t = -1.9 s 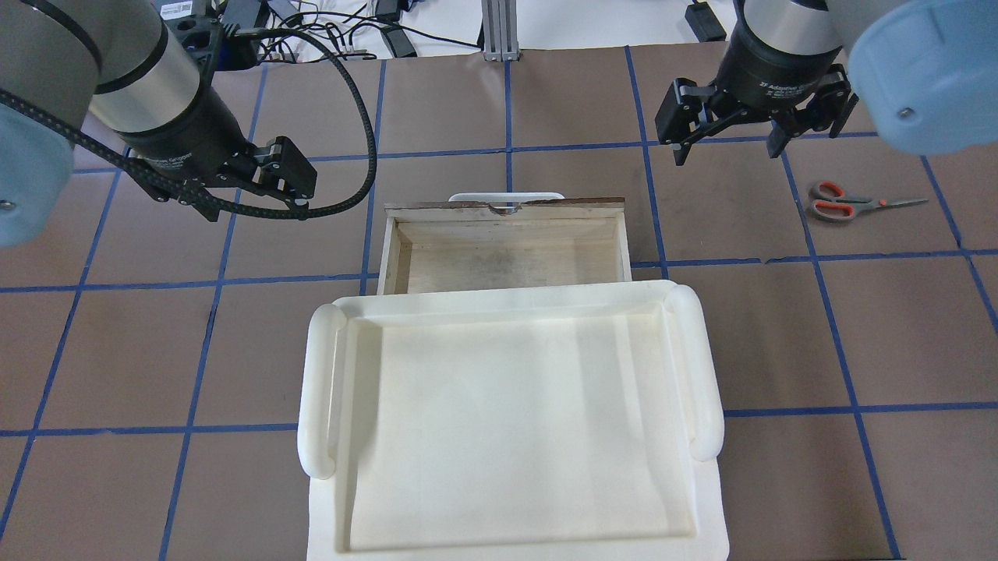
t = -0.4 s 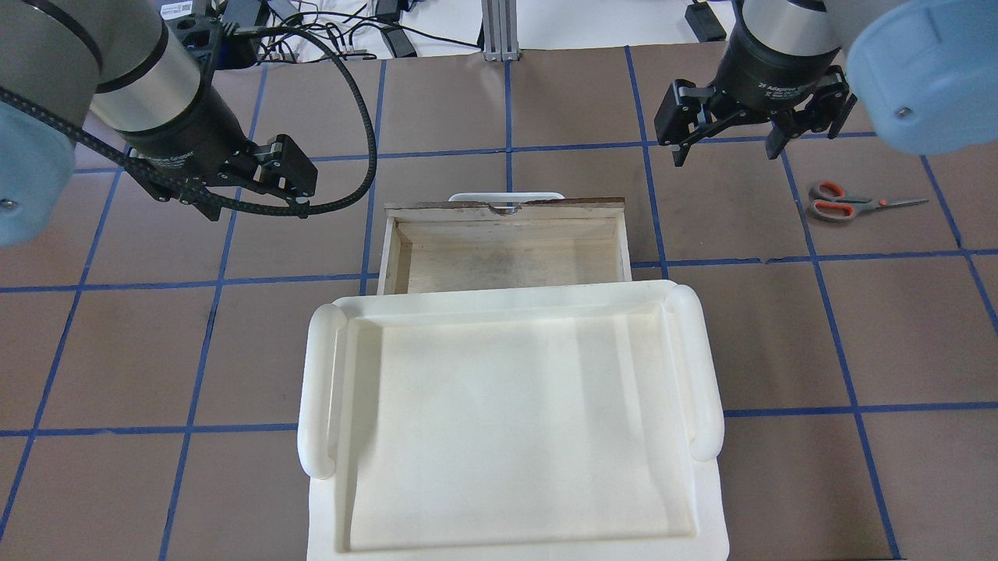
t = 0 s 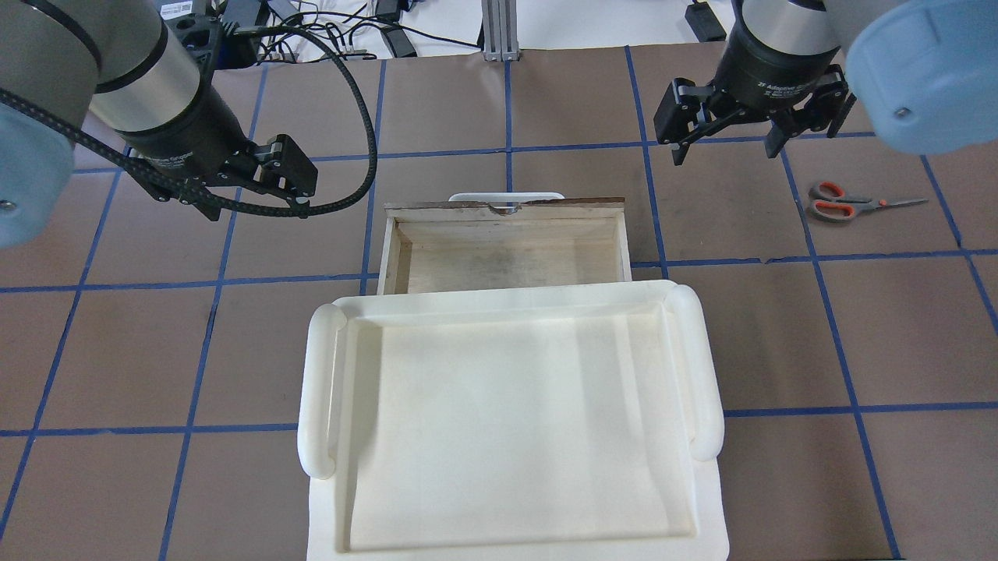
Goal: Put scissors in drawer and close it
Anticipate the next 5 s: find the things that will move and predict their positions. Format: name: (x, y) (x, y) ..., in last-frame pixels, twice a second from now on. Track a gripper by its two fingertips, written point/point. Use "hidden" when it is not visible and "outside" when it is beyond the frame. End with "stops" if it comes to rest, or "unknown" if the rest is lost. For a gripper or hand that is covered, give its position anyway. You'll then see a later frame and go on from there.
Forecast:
robot's right gripper: (680, 158)/(765, 151) (681, 159)/(766, 151) (724, 158)/(800, 132) (803, 161)/(856, 117) (853, 175)/(874, 123) (887, 174)/(891, 121) (900, 179)/(897, 129) (897, 188)/(887, 140) (894, 203)/(880, 157) (887, 217)/(871, 173) (882, 227)/(866, 185)

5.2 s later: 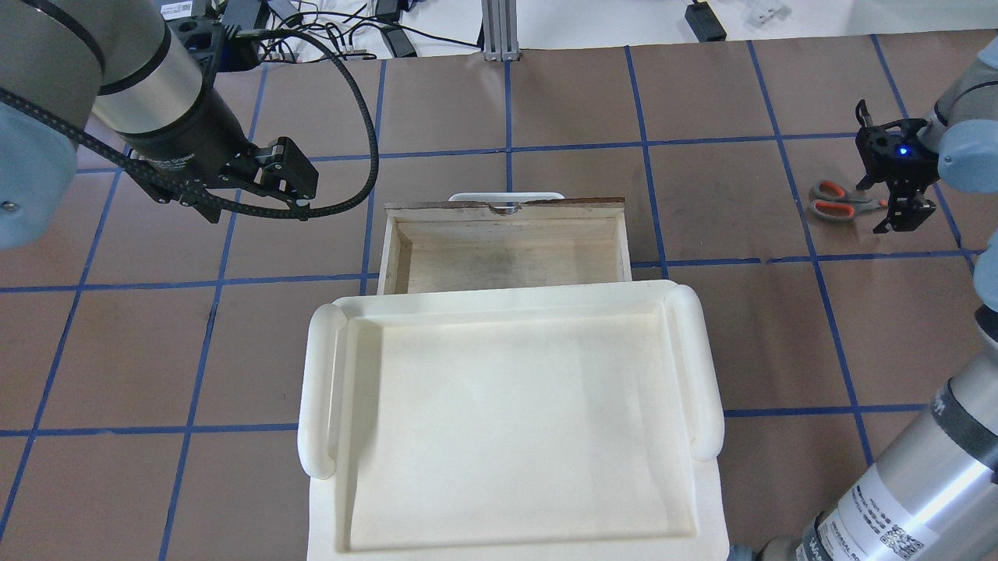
orange and grey scissors: (858, 201) (862, 208) (867, 204) (876, 175) (825, 136) (731, 127) (633, 150) (557, 187) (508, 231) (495, 254) (495, 270)
robot's right gripper: (881, 227)/(866, 187) (875, 219)/(866, 200) (877, 212)/(869, 197) (885, 180)/(877, 165) (839, 137)/(831, 120) (746, 138)/(740, 119) (649, 163)/(646, 143) (571, 202)/(570, 182) (516, 246)/(516, 226) (503, 276)/(503, 257) (505, 287)/(506, 268)

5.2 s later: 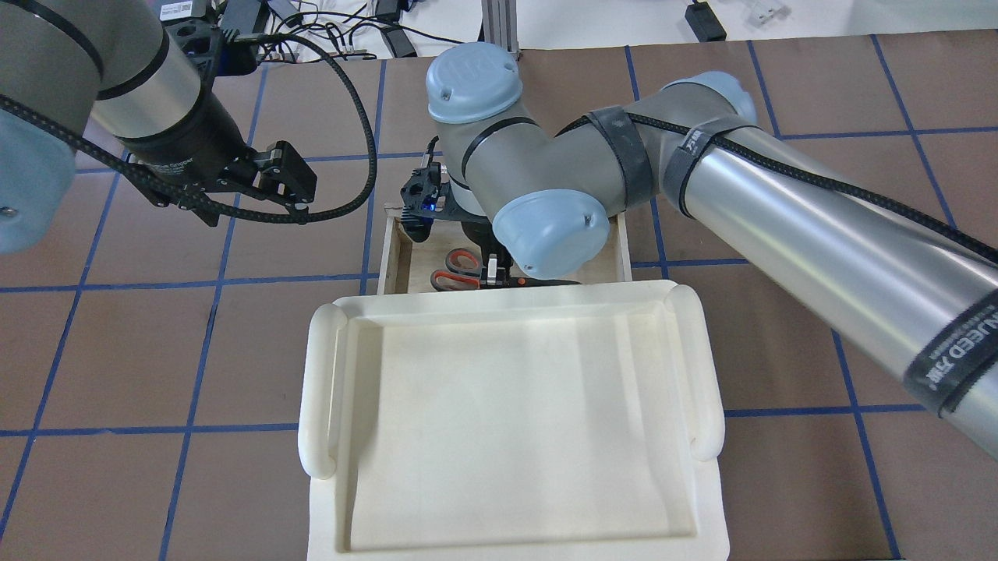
robot's left gripper: (221, 219)/(302, 217) (221, 219)/(302, 217) (226, 218)/(306, 216) (251, 169)/(327, 160) (341, 121)/(410, 109) (399, 118)/(463, 108) (437, 145)/(497, 137) (444, 165)/(501, 157) (440, 185)/(498, 179) (438, 196)/(496, 192) (432, 207)/(491, 203)
robot's right gripper: (504, 288)/(506, 267) (501, 276)/(512, 222) (541, 203)/(588, 154) (679, 161)/(750, 137) (734, 142)/(816, 130) (716, 143)/(801, 137) (696, 159)/(779, 155) (695, 162)/(779, 158) (695, 169)/(780, 167) (692, 176)/(777, 177) (697, 179)/(783, 178)

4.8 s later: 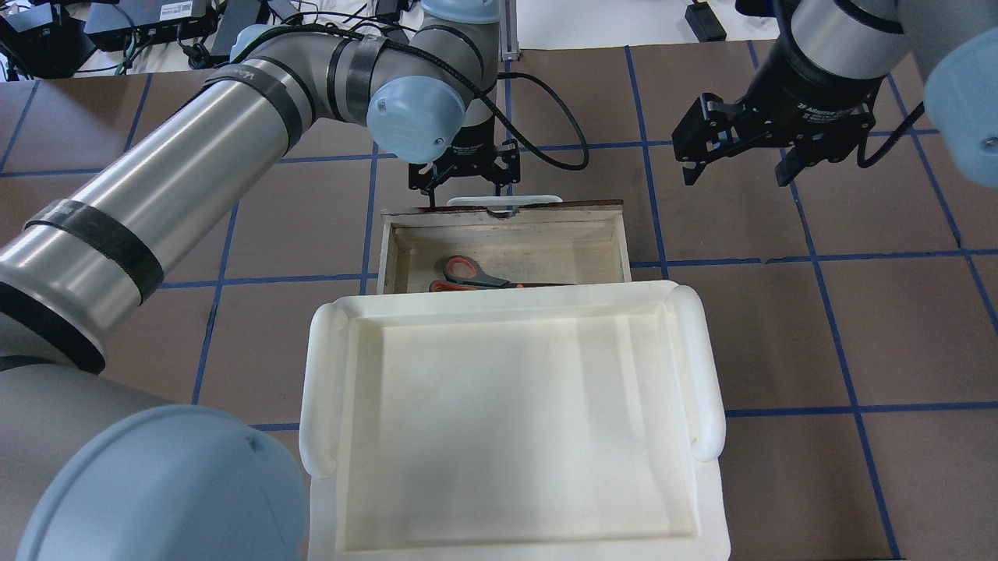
orange and grey scissors: (493, 282) (489, 293) (483, 309) hidden hidden hidden hidden hidden hidden hidden hidden
wooden drawer with white handle: (504, 262) (501, 273) (497, 287) (497, 298) (497, 312) (497, 322) (498, 330) (499, 336) (501, 341) stops
robot's left gripper: (434, 202)/(493, 198) (429, 212)/(489, 208) (420, 226)/(482, 222) (415, 235)/(477, 232) (411, 248)/(474, 244) (403, 259)/(468, 255) (400, 268)/(465, 265) (392, 284)/(459, 281) (391, 293)/(458, 289) (391, 302)/(460, 297) (389, 306)/(458, 301)
robot's right gripper: (691, 178)/(776, 178) (706, 180)/(793, 177) stops

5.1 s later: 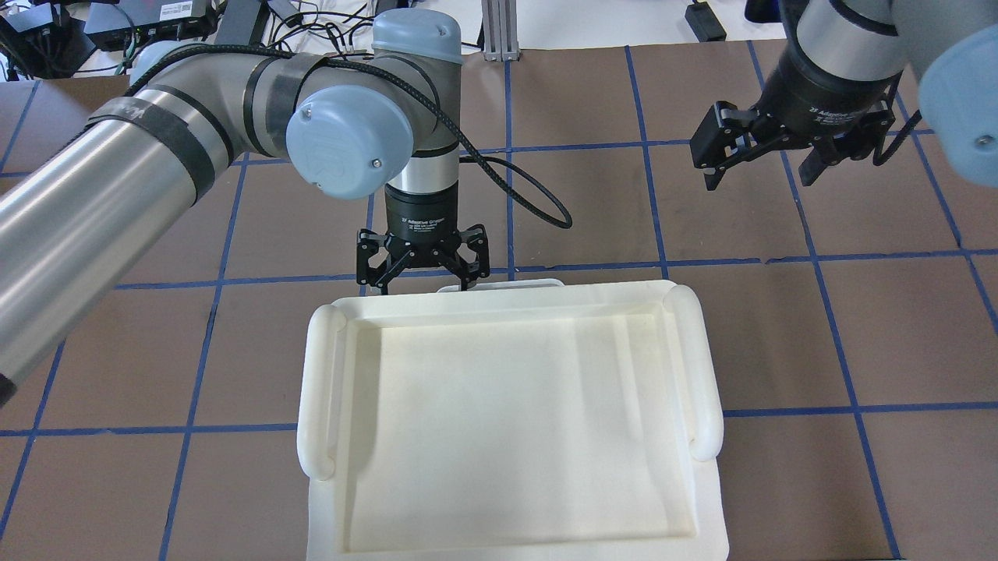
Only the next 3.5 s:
robot's left gripper: (389, 306)/(458, 301) (394, 318)/(465, 310) (395, 325)/(465, 317) (375, 286)/(447, 275) (292, 210)/(370, 197) (223, 167)/(306, 150) (213, 170)/(297, 155) (214, 176)/(298, 162)

